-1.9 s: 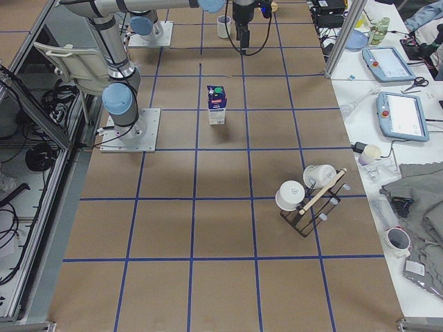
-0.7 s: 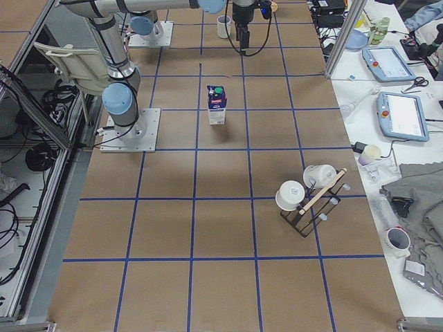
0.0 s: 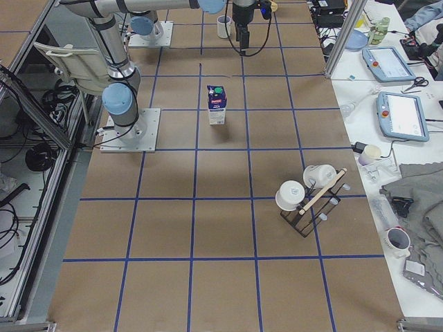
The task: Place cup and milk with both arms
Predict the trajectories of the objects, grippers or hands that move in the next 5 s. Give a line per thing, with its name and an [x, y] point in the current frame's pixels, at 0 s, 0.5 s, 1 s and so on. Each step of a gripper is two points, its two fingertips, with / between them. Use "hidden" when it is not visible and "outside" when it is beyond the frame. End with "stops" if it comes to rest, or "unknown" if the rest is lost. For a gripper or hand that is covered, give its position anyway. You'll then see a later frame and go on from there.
left gripper: outside outside outside outside outside outside [224, 21]/[228, 21] [224, 20]/[227, 21] [226, 19]/[229, 20] [235, 18]/[237, 18] [243, 19]/[246, 20]

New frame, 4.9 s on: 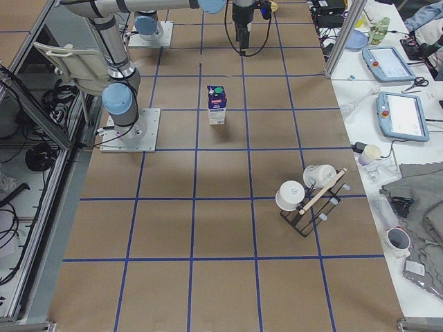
white cup: hidden [252, 36] [254, 45] [257, 55] [259, 65] stops
blue and white milk carton: [217, 105] [217, 105] [217, 105] [217, 105] [217, 105] [217, 105] [217, 105] [217, 105] [223, 104] [231, 102] [239, 100]
left gripper: [241, 17]/[244, 17] [251, 27]/[254, 27] [254, 36]/[257, 37] [257, 45]/[260, 46] [260, 54]/[263, 55] outside outside outside outside outside outside
right gripper: [244, 50]/[243, 43] [244, 50]/[243, 43] [245, 52]/[244, 45] [246, 54]/[246, 48] [248, 56]/[247, 50] [241, 68]/[240, 61] [232, 81]/[231, 74] [224, 95]/[223, 86] [227, 95]/[226, 87] [233, 91]/[233, 85] [240, 88]/[240, 83]

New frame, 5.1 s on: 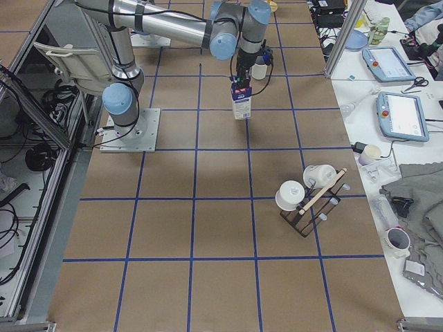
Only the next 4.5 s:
blue and white milk carton: [241, 100] [261, 92] [264, 86] [264, 80] [264, 75] stops
right gripper: [242, 86]/[242, 82] [262, 78]/[261, 74] [264, 73]/[264, 69] [264, 68]/[264, 64] [264, 63]/[264, 59] [259, 61]/[258, 56] [252, 59]/[251, 53] [246, 57]/[245, 50] [245, 51]/[243, 45] [245, 47]/[243, 41]

